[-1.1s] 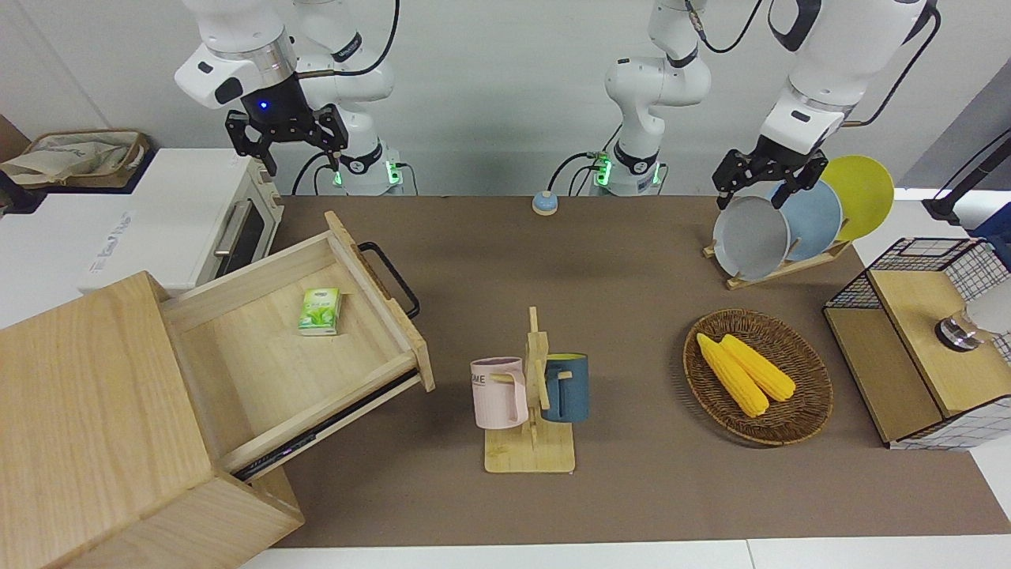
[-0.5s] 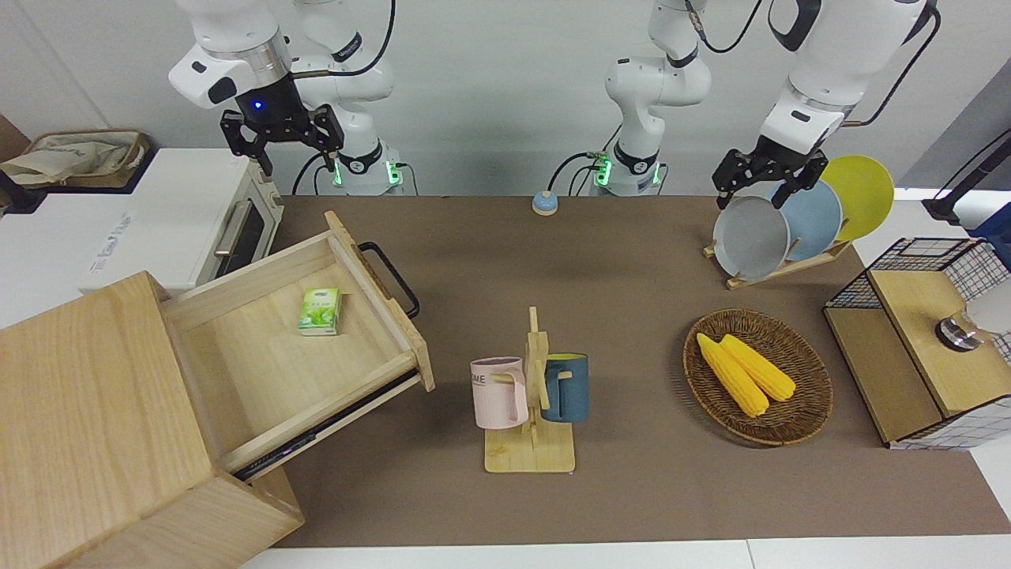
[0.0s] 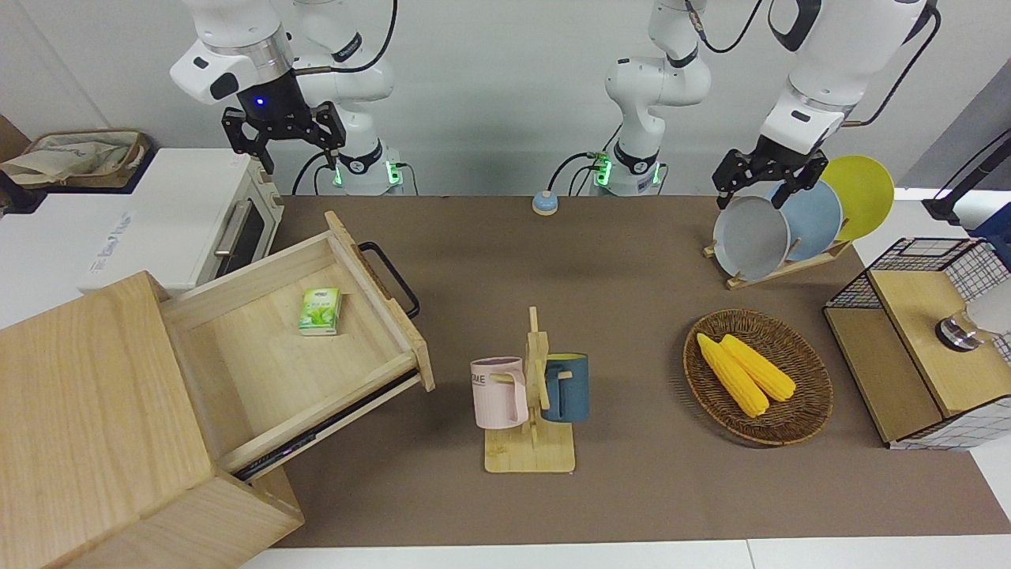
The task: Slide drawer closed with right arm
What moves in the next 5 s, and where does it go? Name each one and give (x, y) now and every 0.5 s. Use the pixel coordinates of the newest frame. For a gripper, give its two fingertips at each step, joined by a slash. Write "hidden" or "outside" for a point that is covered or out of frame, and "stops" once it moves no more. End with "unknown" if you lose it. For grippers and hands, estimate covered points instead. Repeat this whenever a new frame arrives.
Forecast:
wooden drawer with black handle: (291, 346) (291, 346) (291, 346) (291, 346) (291, 346) (291, 346) (291, 346) (291, 346) (291, 346) (287, 348) (263, 360)
small green box: (319, 311) (319, 311) (319, 311) (319, 311) (319, 311) (319, 311) (319, 311) (319, 311) (319, 311) (316, 313) (291, 325)
left gripper: (270, 174)/(333, 168) (270, 174)/(331, 170) (285, 175)/(319, 176) (329, 175)/(339, 172) (364, 198)/(371, 193) (397, 226)/(404, 222) (411, 256)/(417, 251) (420, 275)/(426, 271) (417, 281)/(423, 277) (404, 288)/(410, 284) (376, 298)/(383, 293)

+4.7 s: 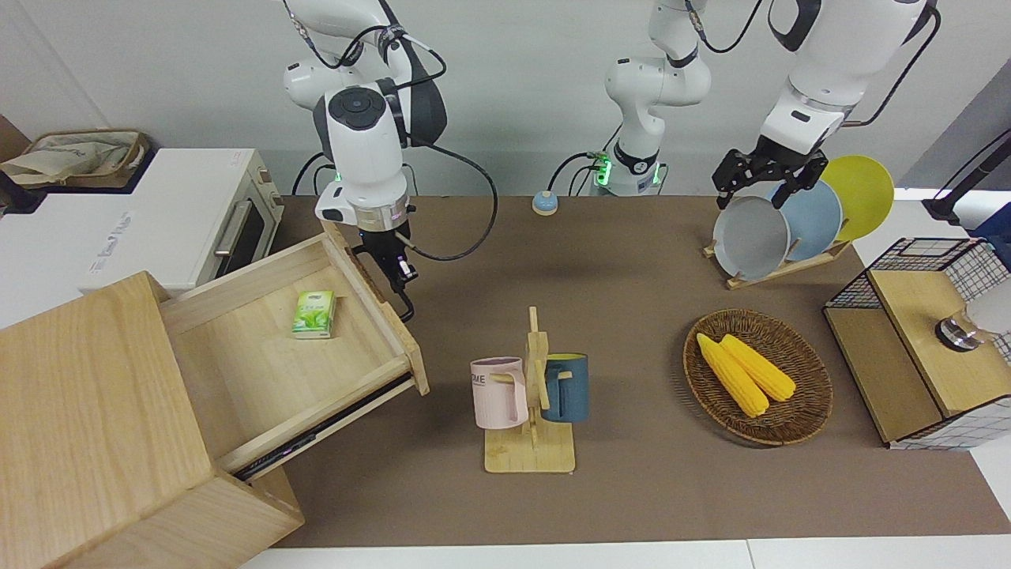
wooden drawer with black handle: (284, 349) (244, 370) (204, 391) (164, 411) (151, 418) (127, 431) (114, 438) stops
small green box: (313, 315) (271, 334) (232, 354) (192, 373) (180, 379) hidden hidden hidden hidden hidden hidden
left gripper: (400, 291)/(406, 286) (355, 304)/(363, 299) (309, 312)/(317, 308) (264, 320)/(272, 316) (252, 323)/(260, 318) (228, 327)/(236, 322) (213, 329)/(221, 324) (222, 330)/(230, 325) (265, 272)/(276, 267) (244, 224)/(291, 227) (235, 198)/(297, 194)

